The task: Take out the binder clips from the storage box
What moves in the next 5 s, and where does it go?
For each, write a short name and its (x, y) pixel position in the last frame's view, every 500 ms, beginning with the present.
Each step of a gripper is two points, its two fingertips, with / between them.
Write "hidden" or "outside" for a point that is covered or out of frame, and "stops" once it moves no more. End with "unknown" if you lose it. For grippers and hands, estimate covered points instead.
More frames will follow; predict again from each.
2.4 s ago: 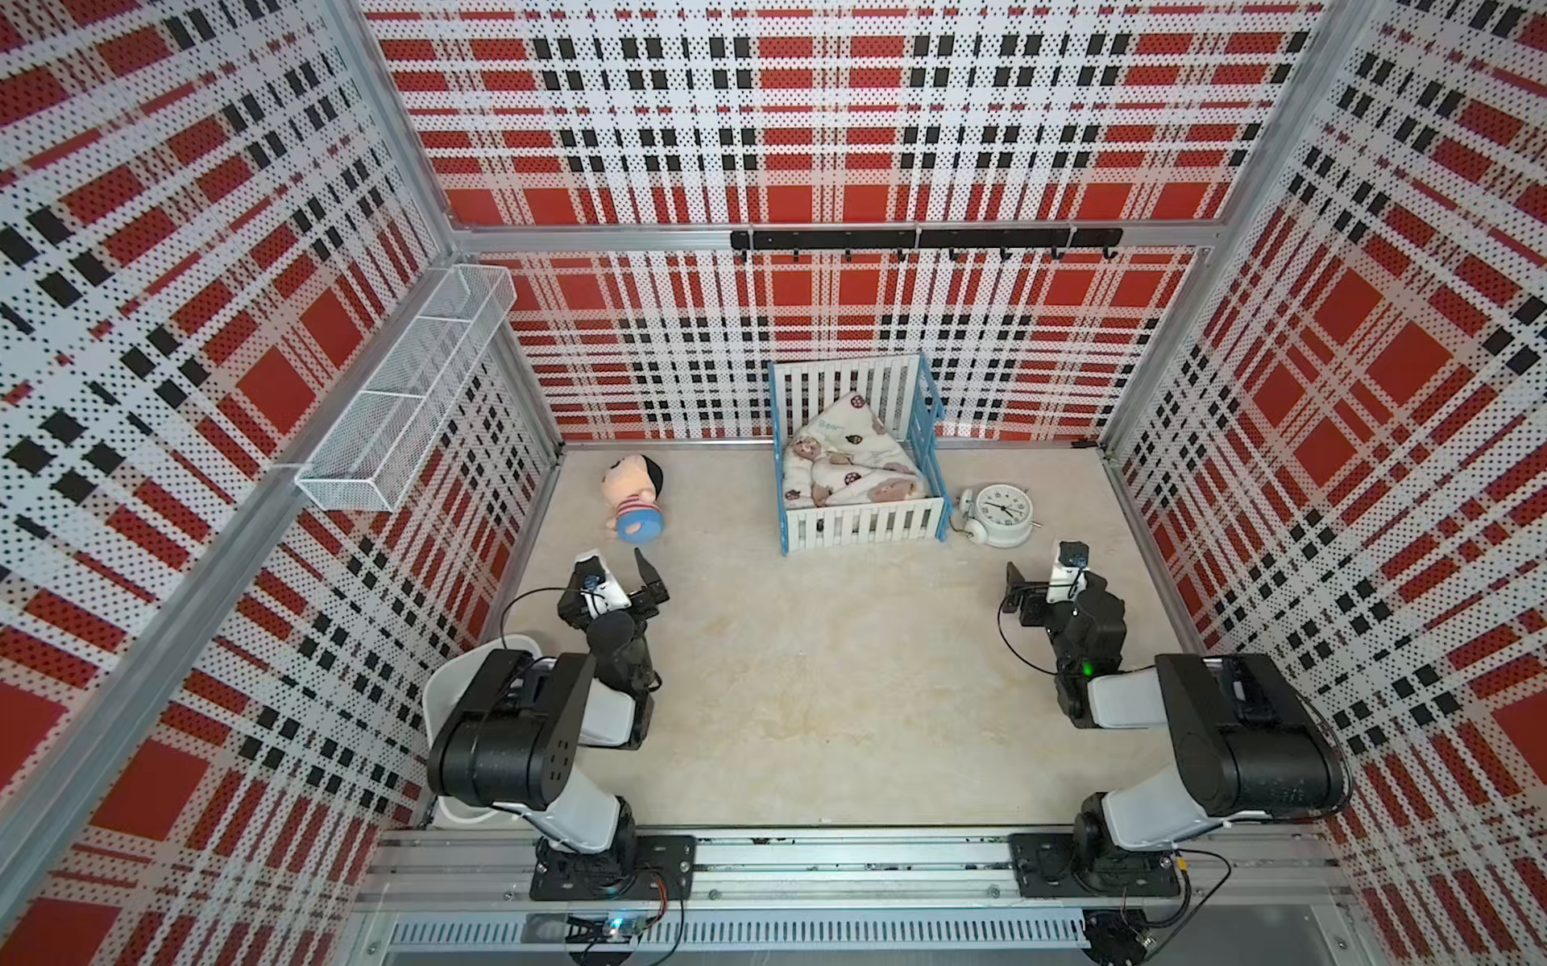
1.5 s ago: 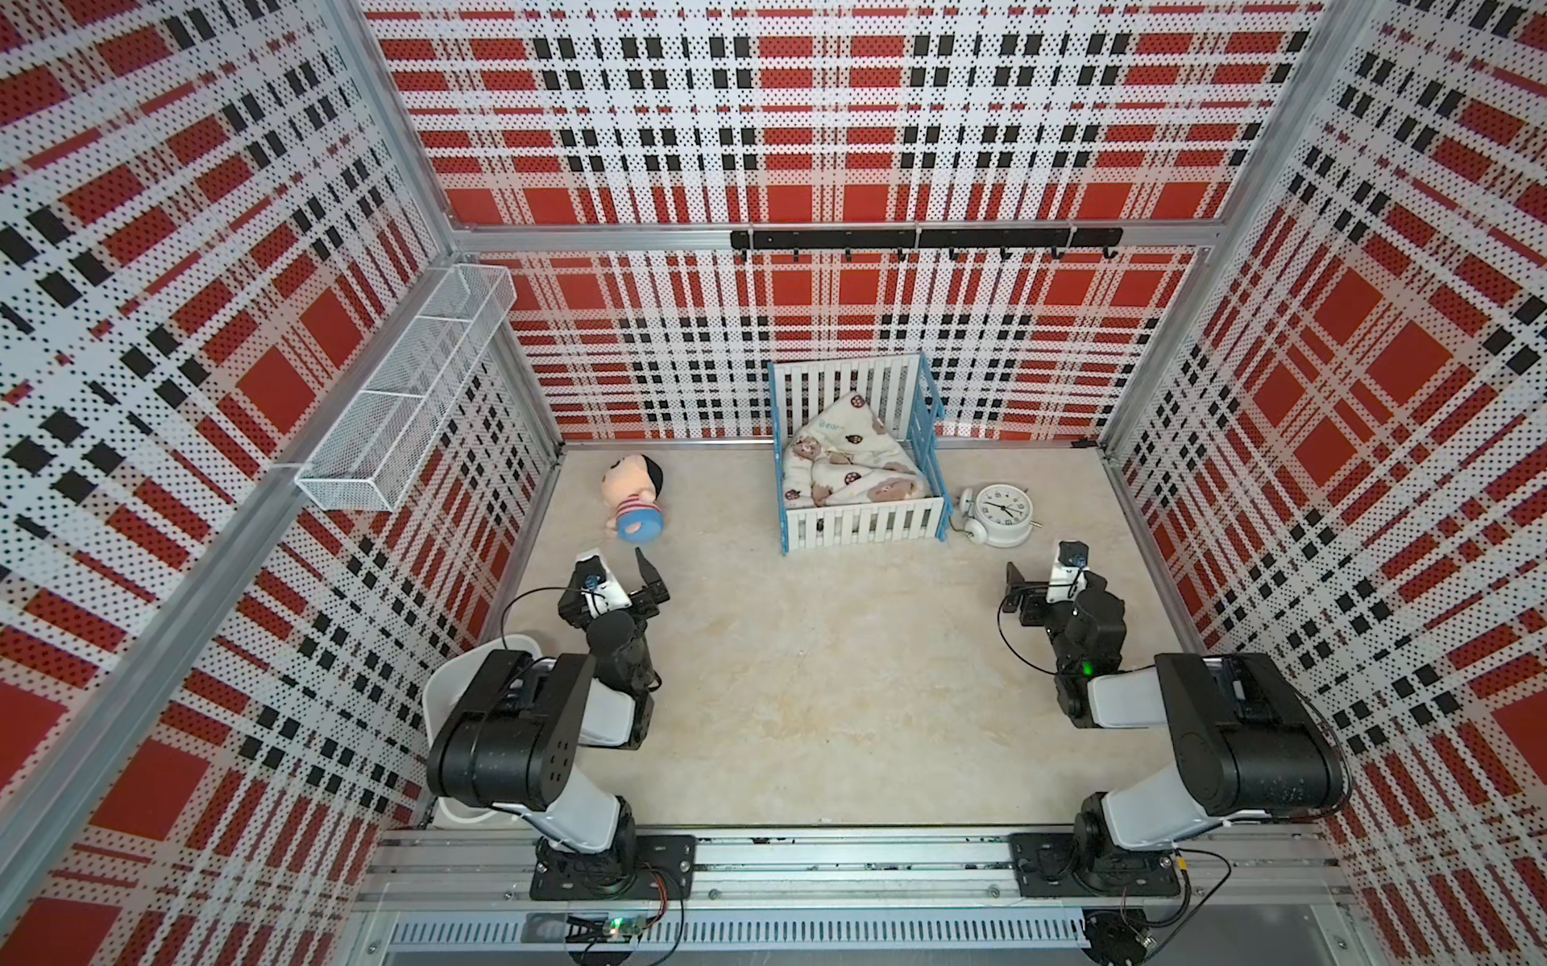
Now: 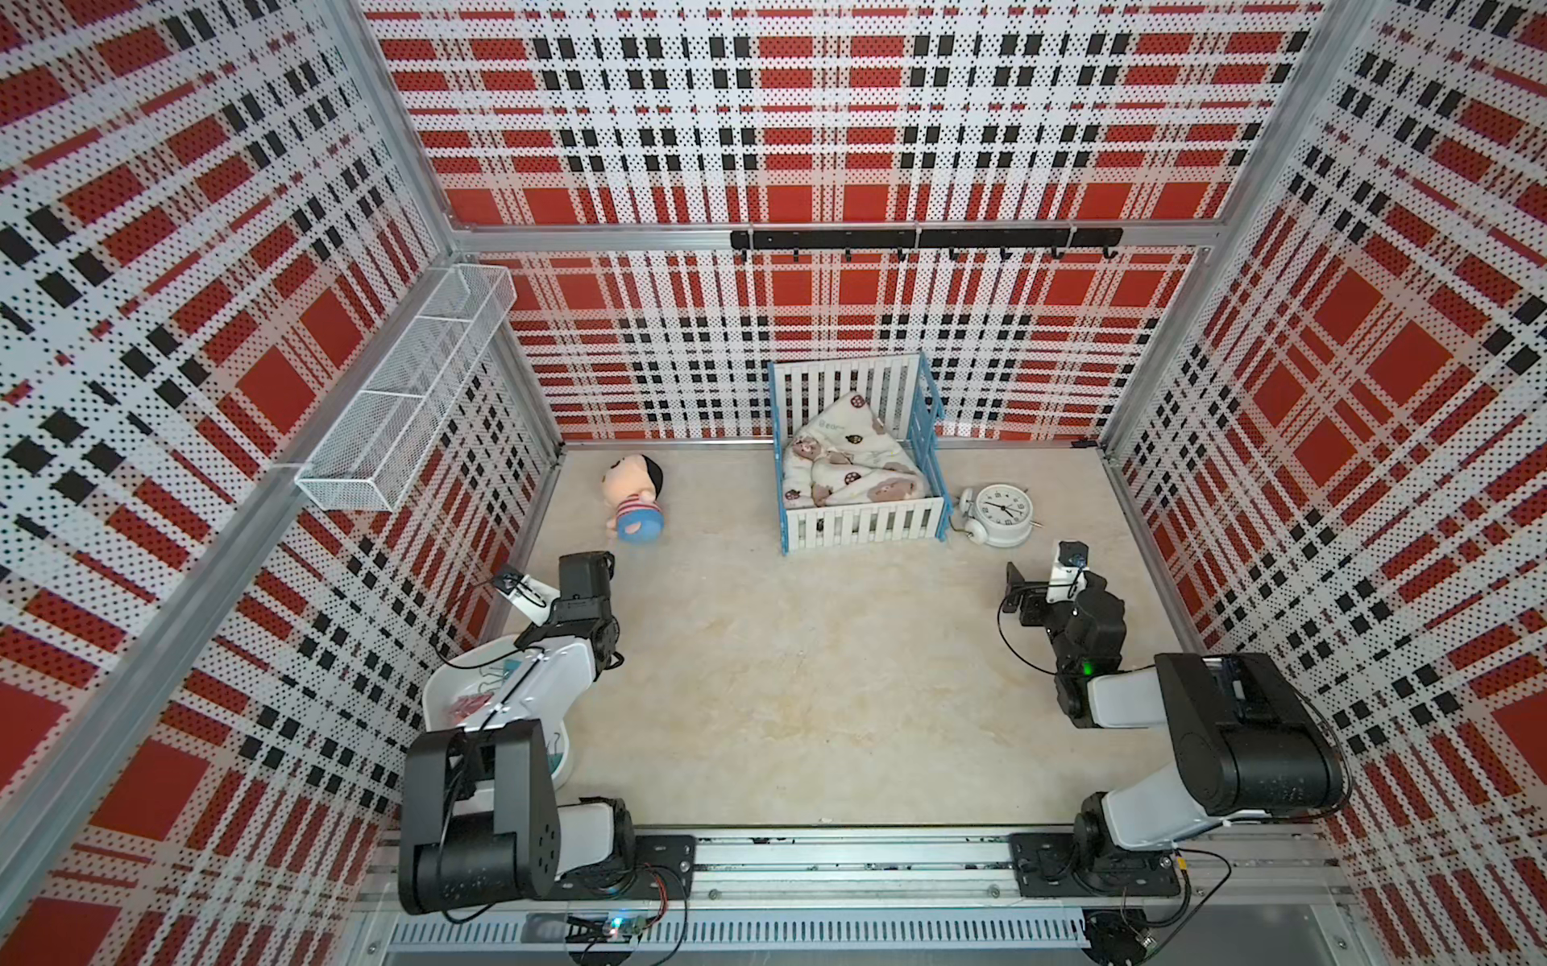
white storage box: (496, 720) (518, 708) (553, 693) (634, 666) (715, 639) (747, 628) (747, 628) (750, 628) (771, 629) (786, 630) (787, 630)
teal binder clip: hidden hidden hidden hidden hidden hidden hidden (786, 633) (807, 633) (822, 633) (823, 633)
teal binder clip: hidden hidden (575, 722) hidden hidden hidden hidden (760, 657) (782, 657) (798, 657) (798, 657)
pink binder clip: hidden hidden hidden hidden hidden hidden hidden (730, 635) (752, 637) (766, 638) (766, 638)
robot's left gripper: (530, 637)/(564, 594) (529, 661)/(560, 620) (595, 640)/(626, 611) (723, 589)/(756, 577) (799, 603)/(835, 598) (809, 587)/(858, 584) (684, 573)/(728, 556) (669, 589)/(707, 574) (718, 600)/(751, 593) (753, 600)/(784, 596) (753, 598)/(785, 594)
robot's right gripper: (1009, 566)/(1069, 566) (1009, 566)/(1069, 566) (1009, 566)/(1069, 566) (1009, 566)/(1069, 566) (1009, 566)/(1069, 566) (1006, 563)/(1065, 562) (908, 532)/(957, 504) (808, 551)/(835, 514) (780, 577)/(789, 557) (806, 597)/(814, 578) (819, 599)/(825, 584)

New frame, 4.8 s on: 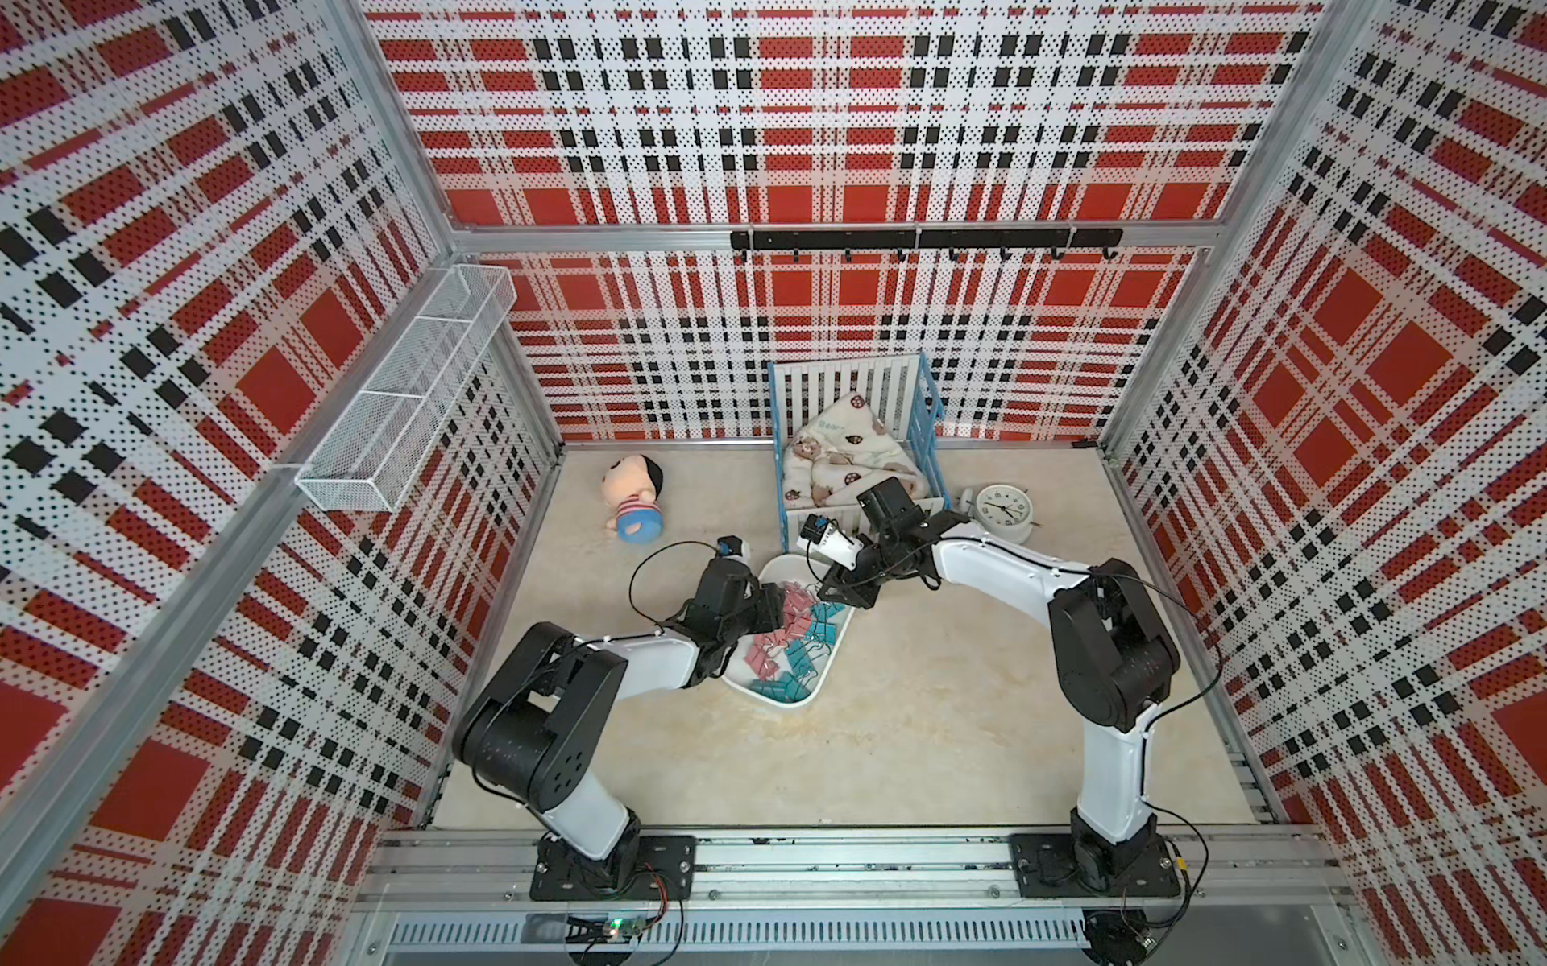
teal binder clip: (822, 633) (824, 633) (822, 630) (817, 616) (824, 598) (865, 597) (883, 614) (875, 640) stops
robot's right gripper: (819, 597)/(825, 582) (821, 609)/(826, 596) (820, 607)/(821, 604) (821, 597)/(822, 595) (828, 583)/(829, 580) (887, 570)/(888, 568) (893, 602)/(895, 600) (886, 620)/(887, 619) (881, 617)/(887, 611) (871, 590)/(882, 576) (816, 583)/(827, 569)

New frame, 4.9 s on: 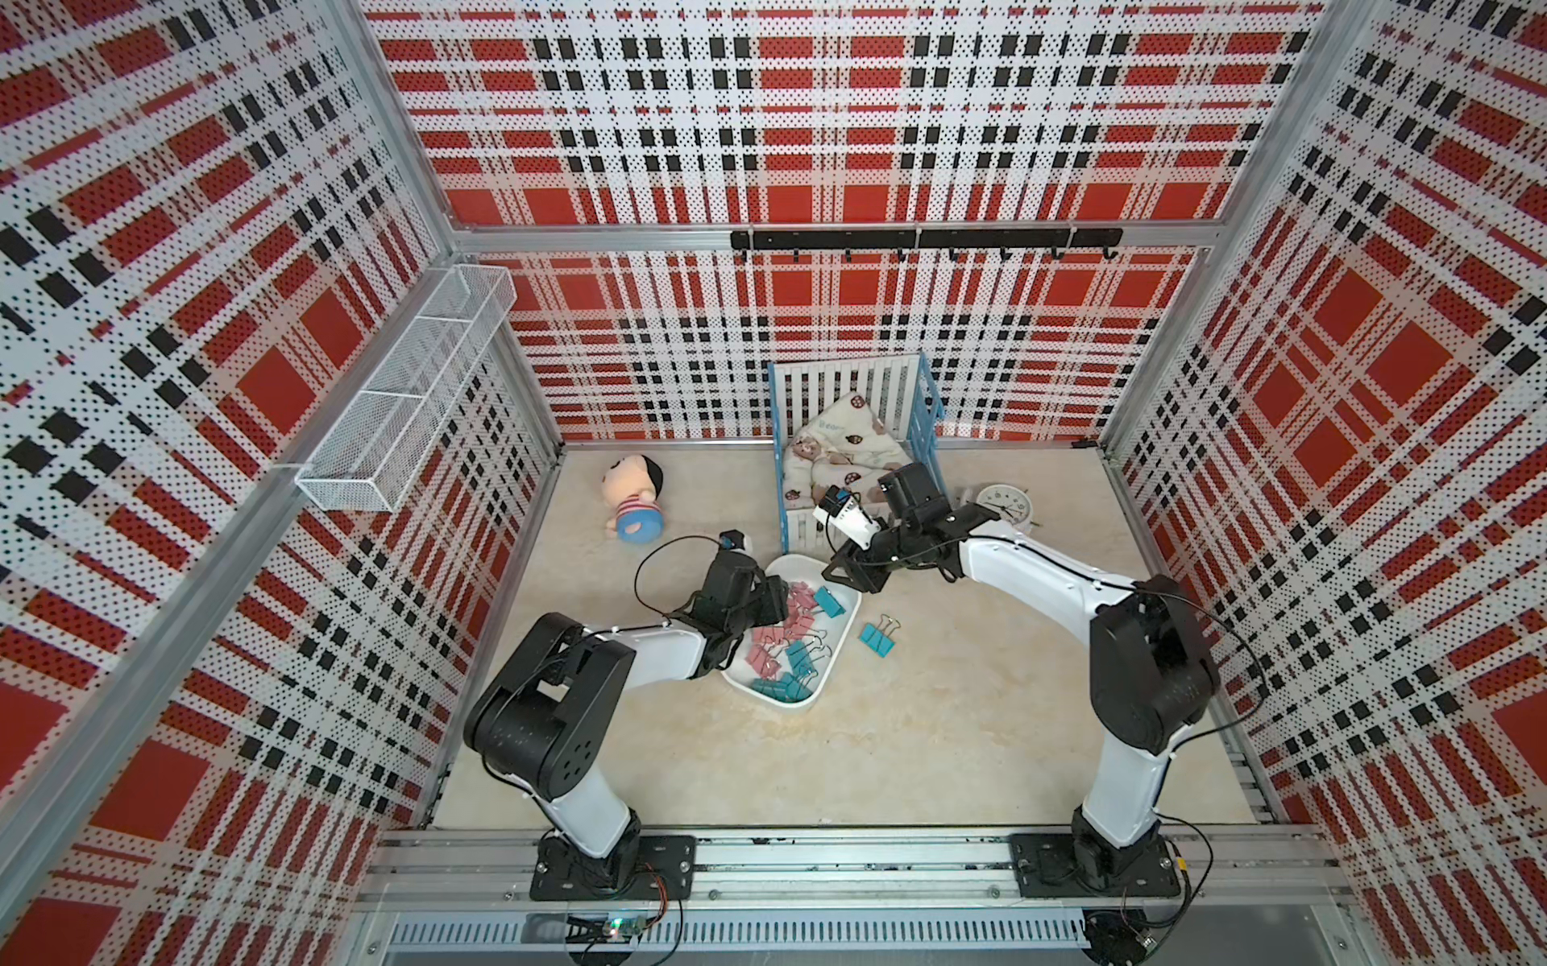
teal binder clip: (827, 601) (827, 601) (829, 601) (849, 595) (882, 582) (906, 582) stops
robot's right gripper: (824, 576)/(834, 562) (817, 582)/(829, 568) (820, 591)/(829, 580) (825, 589)/(827, 586) (843, 554)/(845, 551) (914, 575)/(917, 572) (915, 582)/(918, 579) (901, 573)/(905, 570) (888, 584)/(901, 574) (874, 583)/(903, 561) (851, 577)/(875, 554)

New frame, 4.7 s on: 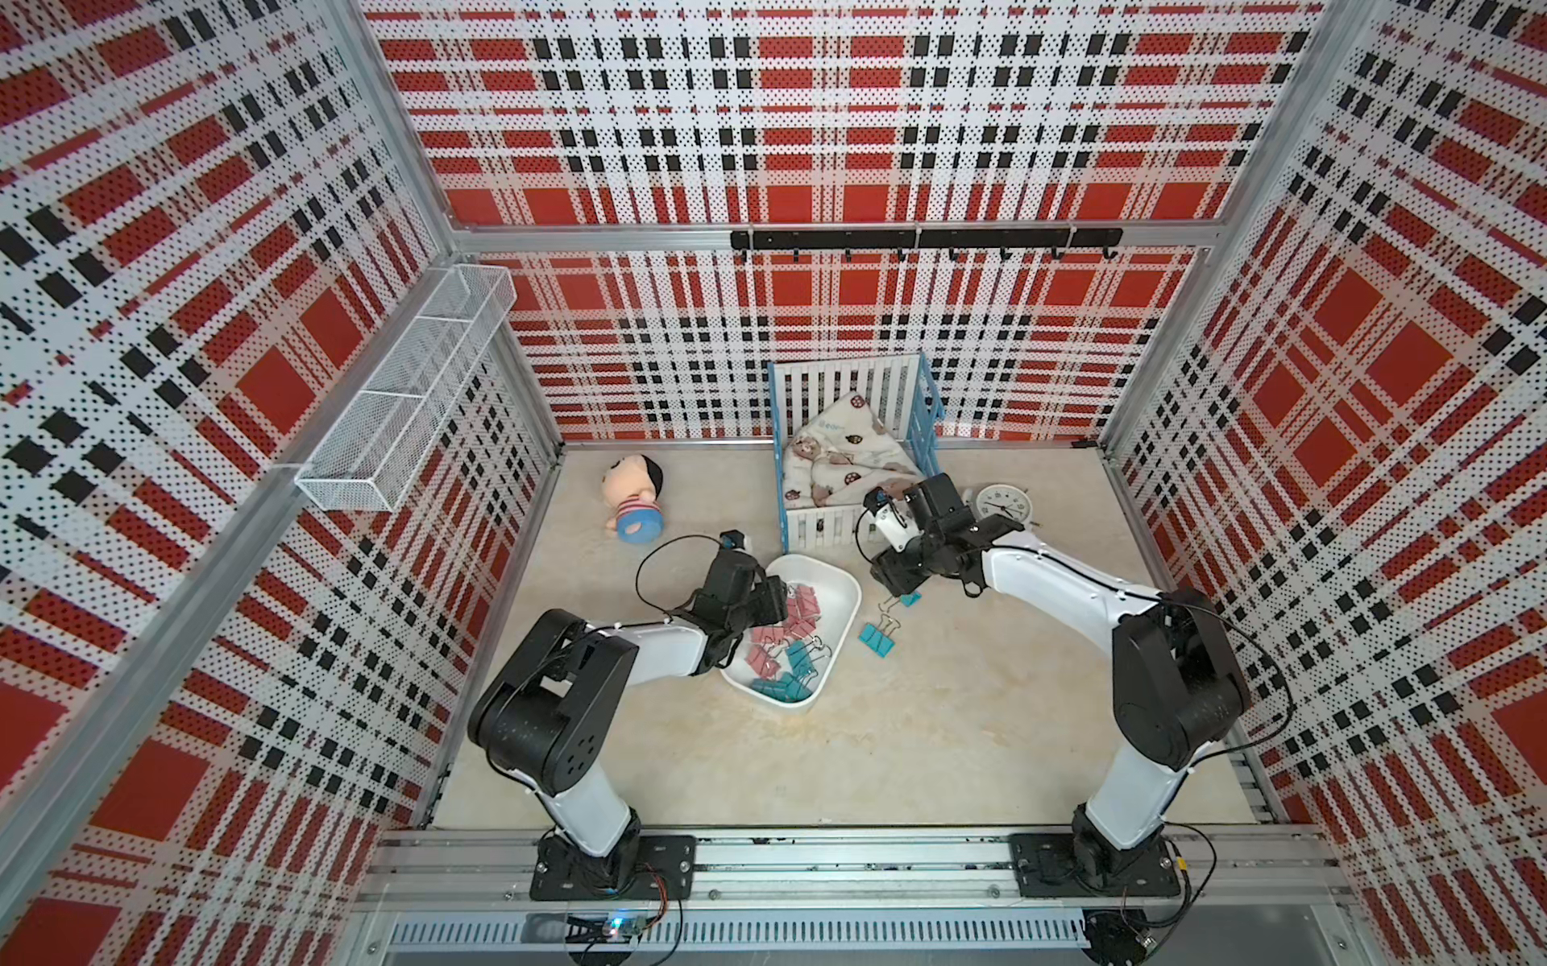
teal binder clip: (798, 657) (798, 657) (798, 657) (798, 657) (796, 660) (798, 647) (835, 609) (907, 584) (931, 592) (934, 602) (929, 612)
robot's right gripper: (872, 574)/(898, 553) (832, 591)/(850, 570) (810, 632)/(821, 614) (812, 644)/(821, 629) (813, 643)/(816, 637) (811, 632)/(813, 629) (836, 591)/(837, 589) (928, 572)/(930, 570) (954, 589)/(956, 588) stops

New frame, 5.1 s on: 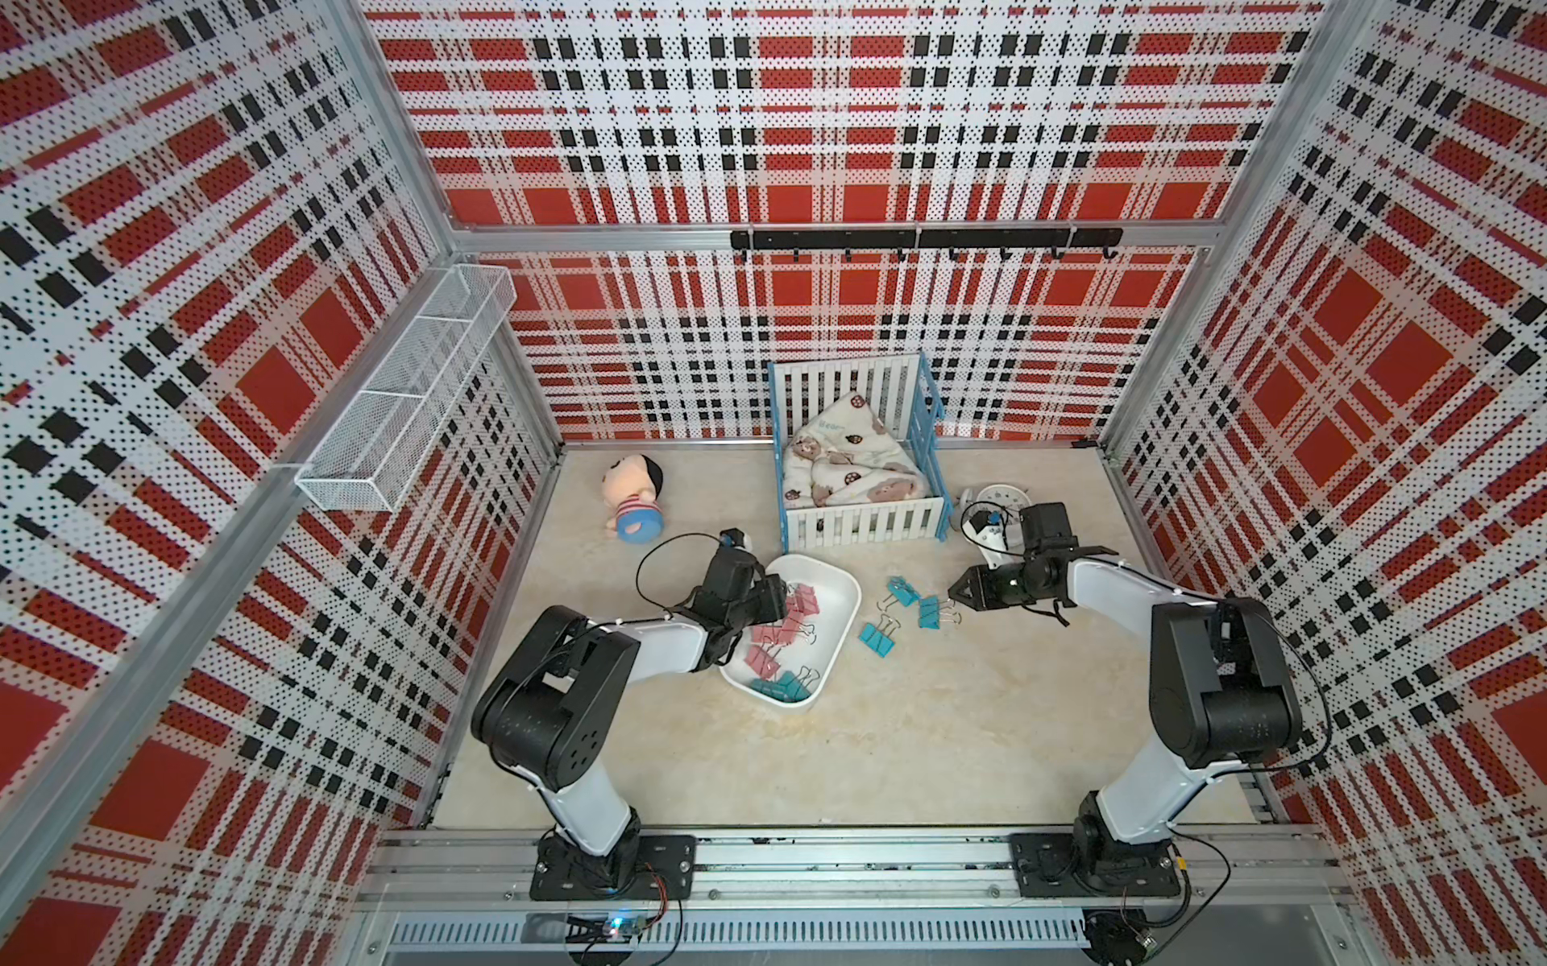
robot's right gripper: (951, 593)/(958, 593) (945, 577)/(968, 573) (874, 574)/(899, 557) (811, 605)/(826, 591) (804, 621)/(813, 611) (801, 628)/(809, 620) (801, 631)/(806, 625) (804, 632)/(805, 631) (802, 628)/(809, 619) (794, 638)/(805, 621) (797, 641)/(809, 624)

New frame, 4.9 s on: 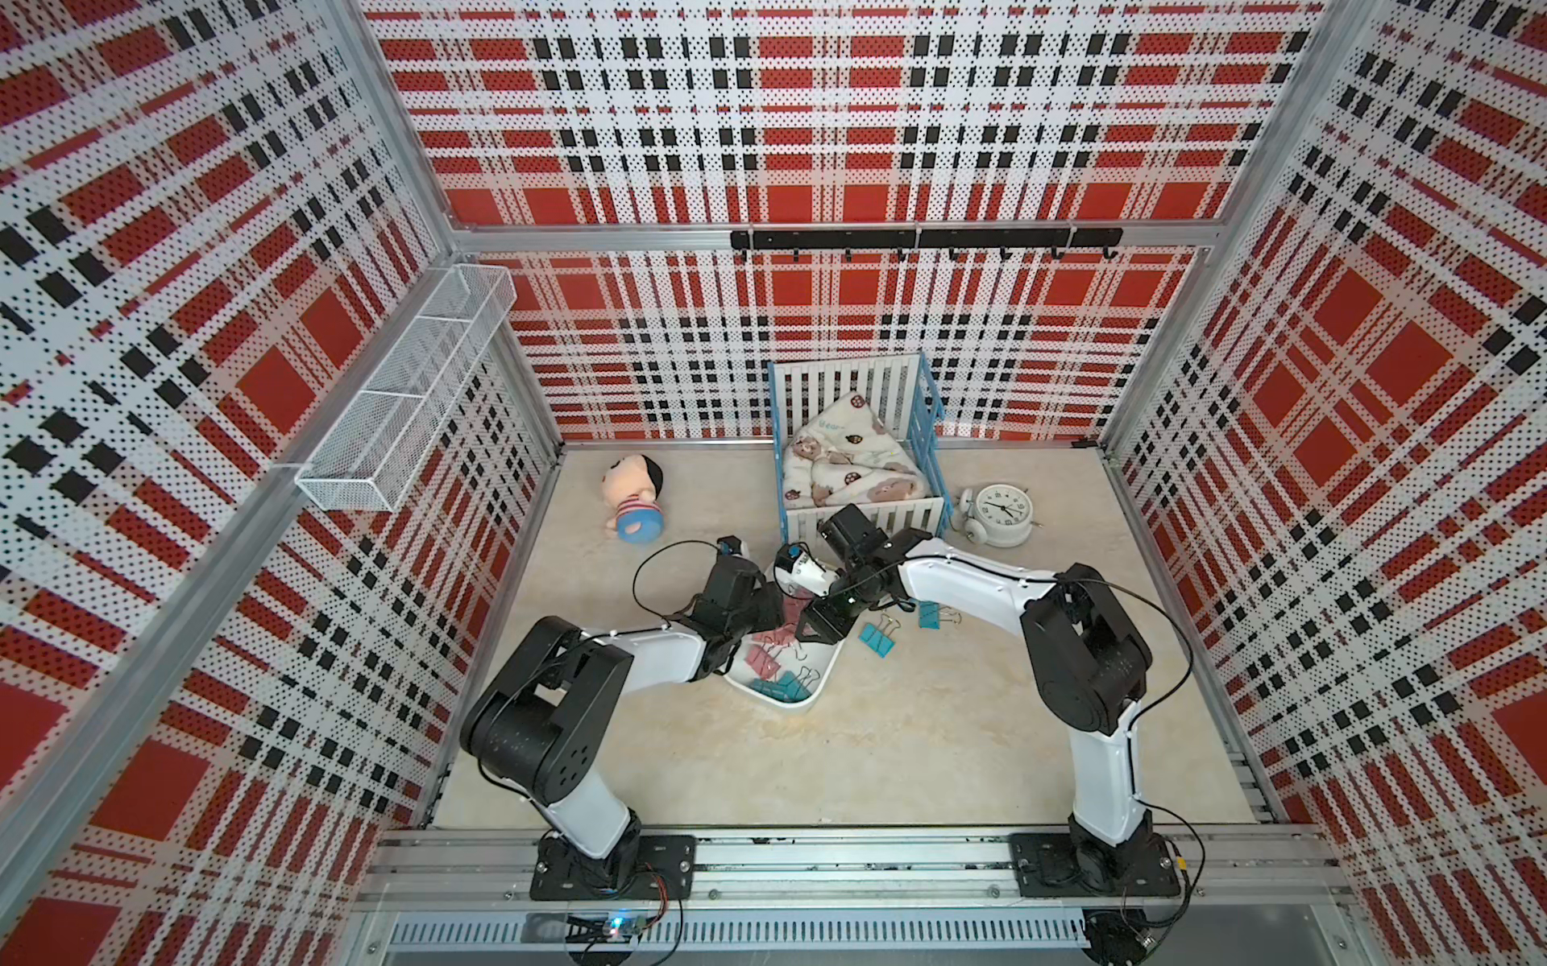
pink binder clip: (766, 638) (778, 648) (787, 654) (782, 630) (820, 590) (907, 551) (944, 564) (960, 574) stops
robot's right gripper: (797, 639)/(809, 621) (799, 644)/(808, 632) (803, 639)/(808, 632) (807, 620)/(811, 614) (834, 580)/(839, 574) (924, 555)/(930, 551) (968, 565)/(973, 563) (971, 575)/(974, 574) (973, 574)/(975, 573) (966, 579)/(968, 579) (977, 585)/(980, 585)

